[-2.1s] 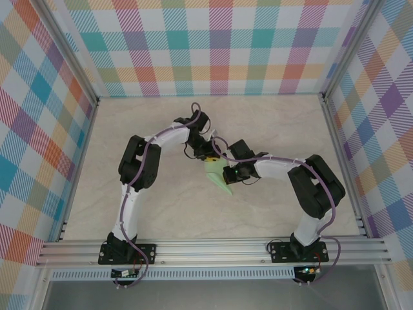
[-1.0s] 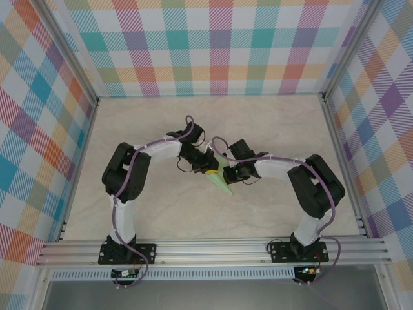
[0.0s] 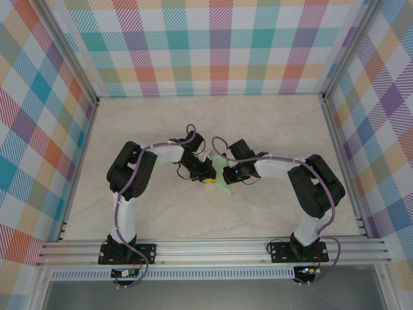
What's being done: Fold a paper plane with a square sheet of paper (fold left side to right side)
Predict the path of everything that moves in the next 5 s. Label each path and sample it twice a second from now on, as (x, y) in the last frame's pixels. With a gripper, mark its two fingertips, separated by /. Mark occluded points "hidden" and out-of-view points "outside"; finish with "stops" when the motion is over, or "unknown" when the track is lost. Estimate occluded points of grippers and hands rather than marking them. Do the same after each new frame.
robot's left gripper: (215, 182)/(216, 181) (215, 182)/(216, 182) (215, 182)/(216, 182) (215, 182)/(216, 182) (215, 182)/(216, 182) (215, 182)/(216, 182) (215, 182)/(216, 182) (215, 182)/(216, 182) (217, 179)/(217, 178) (225, 185)/(225, 185) (225, 189)/(225, 189)
robot's right gripper: (225, 178)/(225, 178) (223, 176)/(229, 174) (220, 191)/(223, 190) (221, 192)/(223, 192) (221, 190)/(224, 191) (222, 192)/(225, 193) (223, 192)/(226, 193) (228, 192)/(229, 192) stops

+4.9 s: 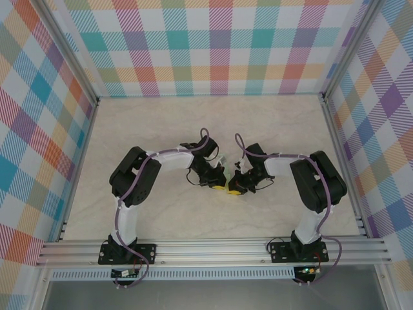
robot's left gripper: (225, 188)/(225, 188) (224, 190)/(224, 190) (212, 179)/(212, 179) (204, 169)/(204, 169) (222, 184)/(222, 184) (222, 184)/(222, 184) (222, 184)/(222, 184) (210, 163)/(218, 160) (201, 171)/(210, 166) (209, 168)/(215, 166) (213, 166)/(215, 165)
robot's right gripper: (228, 193)/(228, 193) (229, 193)/(229, 193) (229, 193)/(229, 193) (229, 193)/(229, 193) (229, 192)/(229, 192) (229, 193)/(230, 193) (237, 196)/(237, 196) (236, 177)/(245, 179) (227, 172)/(237, 173) (229, 172)/(239, 173) (221, 177)/(233, 172)

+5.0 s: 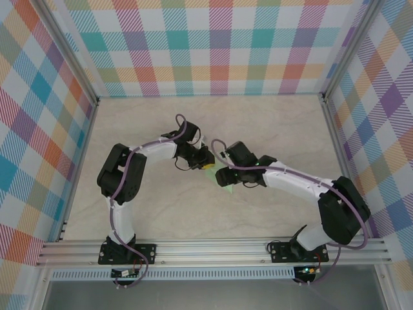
robot's left gripper: (213, 166)/(215, 165) (214, 165)/(216, 164) (213, 166)/(216, 165) (201, 159)/(211, 154) (188, 158)/(196, 152) (203, 169)/(210, 165) (212, 170)/(216, 167) (211, 174)/(217, 170) (211, 173)/(218, 169) (212, 170)/(219, 166) (212, 174)/(220, 170)
robot's right gripper: (221, 177)/(233, 172) (216, 184)/(228, 178) (218, 181)/(226, 176) (219, 179)/(223, 177) (219, 183)/(222, 182) stops

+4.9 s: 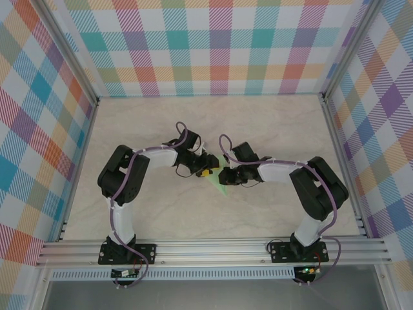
robot's right gripper: (219, 181)/(221, 181) (219, 181)/(222, 181) (218, 179)/(224, 179) (226, 166)/(232, 168) (221, 165)/(225, 167) (222, 166)/(222, 167) (224, 168)/(224, 168) stops

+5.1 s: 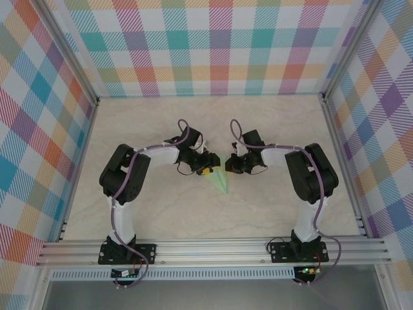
robot's left gripper: (213, 171)/(221, 167) (218, 162)/(222, 160) (219, 166)/(222, 165) (219, 169)/(222, 167) stops
robot's right gripper: (225, 170)/(225, 170) (225, 170)/(225, 170) (224, 170)/(225, 170) (224, 170)/(224, 170) (224, 170)/(224, 170) (223, 168)/(229, 169) (217, 186)/(220, 186) (217, 189)/(220, 189) stops

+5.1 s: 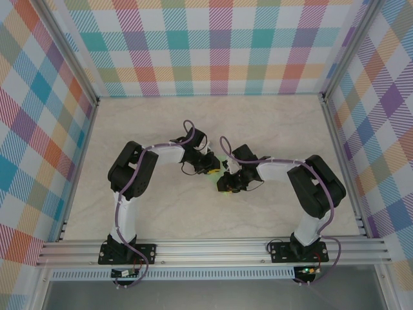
robot's left gripper: (219, 171)/(221, 170) (219, 171)/(221, 170) (219, 173)/(221, 172) (220, 173)/(221, 172) (220, 173)/(221, 172) (219, 166)/(221, 165) (224, 179)/(224, 179) (224, 183)/(224, 183) (222, 182)/(223, 182) (211, 157)/(211, 157) (195, 149)/(199, 146)
robot's right gripper: (217, 191)/(220, 191) (217, 192)/(220, 192) (221, 198)/(223, 198) (222, 188)/(224, 189) (222, 191)/(223, 192) (224, 193)/(224, 193) (225, 193)/(225, 193) (225, 193)/(225, 193) (225, 193)/(225, 193) (225, 193)/(225, 193) (225, 189)/(231, 190)

